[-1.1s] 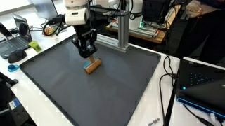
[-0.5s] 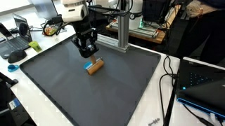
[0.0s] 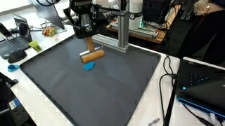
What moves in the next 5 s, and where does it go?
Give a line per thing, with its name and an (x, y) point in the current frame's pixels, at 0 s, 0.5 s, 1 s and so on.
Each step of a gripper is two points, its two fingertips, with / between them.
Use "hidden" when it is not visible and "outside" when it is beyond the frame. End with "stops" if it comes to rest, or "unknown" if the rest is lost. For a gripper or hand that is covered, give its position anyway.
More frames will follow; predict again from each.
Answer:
wooden roller with black mount: (89, 44) (93, 32) (99, 26) (105, 21) (109, 18) (110, 18) stops
gripper: (83, 34)/(92, 32) (88, 20)/(98, 19) (93, 17)/(100, 17) (100, 12)/(106, 13) (105, 7)/(111, 9) (106, 9)/(112, 10) (107, 8)/(113, 10) (107, 9)/(113, 10) (106, 8)/(115, 10) (104, 7)/(116, 8) (101, 1)/(114, 2)

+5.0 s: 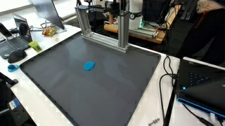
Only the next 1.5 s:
gripper: (101, 1)/(114, 2) outside outside (71, 6)/(87, 10)

